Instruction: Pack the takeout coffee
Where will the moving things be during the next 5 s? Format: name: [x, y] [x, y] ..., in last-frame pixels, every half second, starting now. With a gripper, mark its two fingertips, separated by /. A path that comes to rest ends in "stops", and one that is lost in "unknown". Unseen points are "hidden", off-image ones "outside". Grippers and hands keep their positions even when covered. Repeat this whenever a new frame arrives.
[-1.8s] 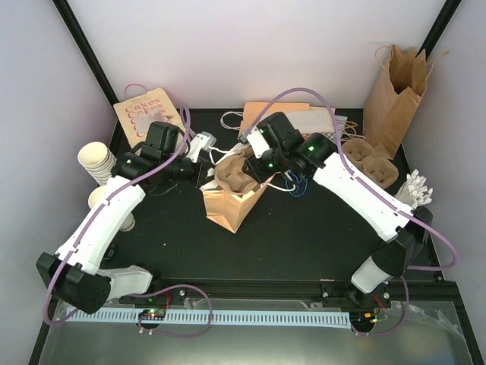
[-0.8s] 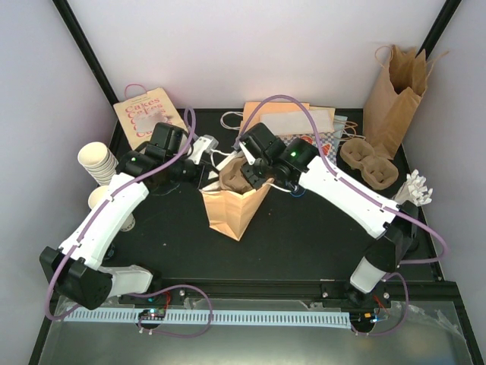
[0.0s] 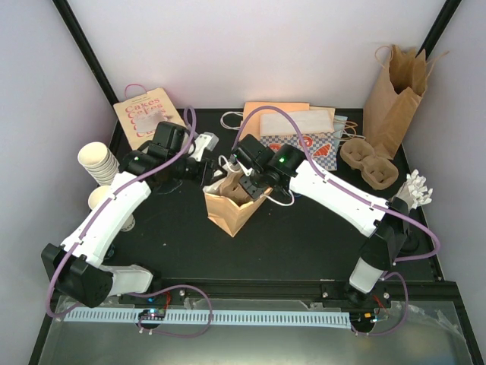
left gripper: [226, 172]/[225, 176] [222, 158]/[220, 163] [217, 154]/[216, 163] [216, 157]/[215, 165] [214, 156]/[213, 163] [212, 153]/[212, 160] [211, 151]/[211, 159] [216, 157]/[216, 167] [226, 175]/[228, 188] [236, 192]/[241, 209] [245, 195]/[247, 207]

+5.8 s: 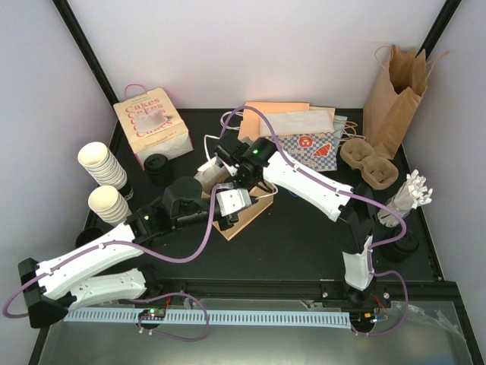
left gripper: [258, 198]/[256, 203] [262, 203]/[259, 208] [265, 208]/[263, 212] [264, 205]/[262, 213] [254, 193]/[250, 204] [226, 171]/[222, 178] [206, 158]/[204, 166] [206, 160]/[205, 168] [204, 162]/[204, 171] [198, 160]/[198, 168] [205, 155]/[204, 161]

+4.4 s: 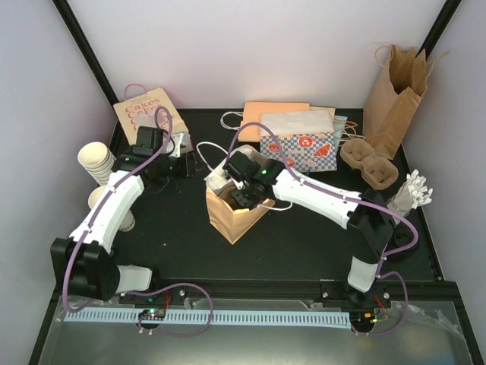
left gripper: [197, 160]/[197, 169] [204, 155]/[203, 162] [204, 150]/[204, 157] [204, 150]/[204, 156] [200, 146]/[200, 152] [200, 141]/[200, 147] [203, 140]/[203, 146] stops

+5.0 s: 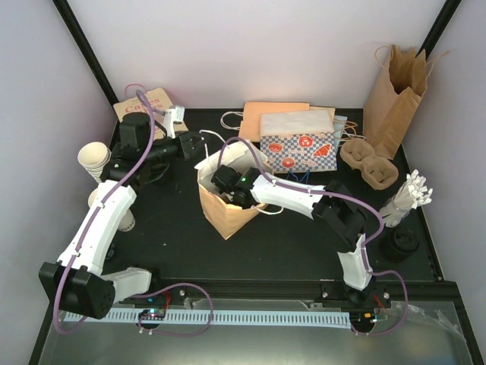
tan paper bag with white handles: [233, 189] [233, 189] [236, 189] [238, 185] [238, 180] [238, 176] [238, 173] [237, 172] [235, 169] stops
left gripper: [205, 138]/[205, 143] [205, 138]/[205, 143] [205, 138]/[205, 143] [206, 137]/[206, 143] [209, 136]/[208, 142] [209, 138]/[205, 148] [208, 144]/[202, 155] [209, 153]/[203, 162] [209, 155]/[205, 163] [212, 148]/[208, 154] [215, 140]/[212, 145]
right gripper: [232, 204]/[237, 208] [231, 203]/[238, 209] [232, 202]/[241, 209] [233, 199]/[241, 206] [229, 195]/[238, 202] [225, 191]/[234, 199] [221, 187]/[231, 196] [220, 180]/[230, 191] [225, 169]/[234, 181] [237, 163]/[245, 177] [250, 158]/[257, 173]

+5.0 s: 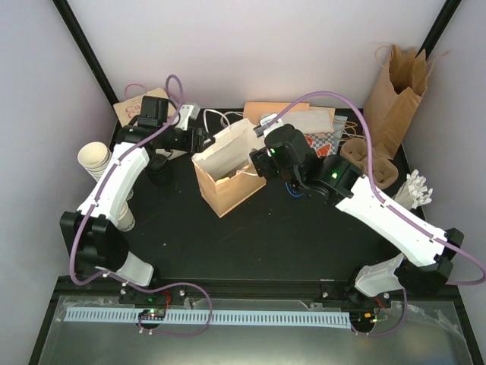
tan paper bag with white handles: [232, 168] [236, 171] [240, 175] [241, 183] [241, 190] [242, 198] [243, 204] [243, 207] [243, 205] [243, 200] [243, 195]
brown pulp cup carrier: [235, 184] [237, 185] [238, 186] [237, 189] [236, 188] [239, 191] [242, 196] [243, 199] hidden hidden hidden
left gripper: [215, 139]/[212, 144] [221, 150]/[216, 157] [227, 160]/[220, 169] [226, 173]/[221, 183] [221, 191]/[217, 199] [222, 200]/[217, 208] [224, 205]/[219, 213] stops
right gripper: [251, 157]/[257, 173] [254, 172]/[260, 183] [257, 186]/[263, 193] [254, 188]/[260, 195] [245, 213]/[250, 220] [239, 228]/[242, 236] [235, 229]/[237, 237] [232, 219]/[235, 228] [232, 214]/[235, 222] [232, 211]/[235, 219] [231, 208]/[235, 216]

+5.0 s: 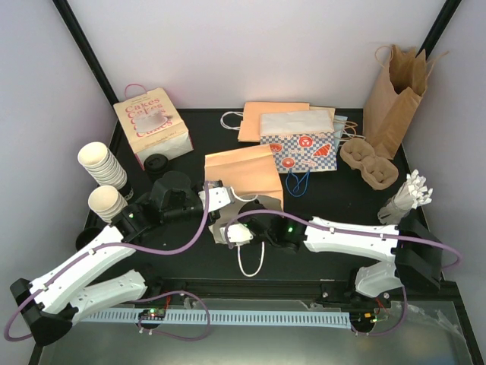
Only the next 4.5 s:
tan paper bag with white handles: [243, 195] [248, 214] [249, 217] [249, 219] [249, 219] [247, 218] [249, 217] [252, 217] [255, 216] [249, 213]
left gripper: [224, 208]/[219, 216] [226, 208]/[221, 216] [228, 210]/[223, 217] [230, 211]/[225, 218] stops

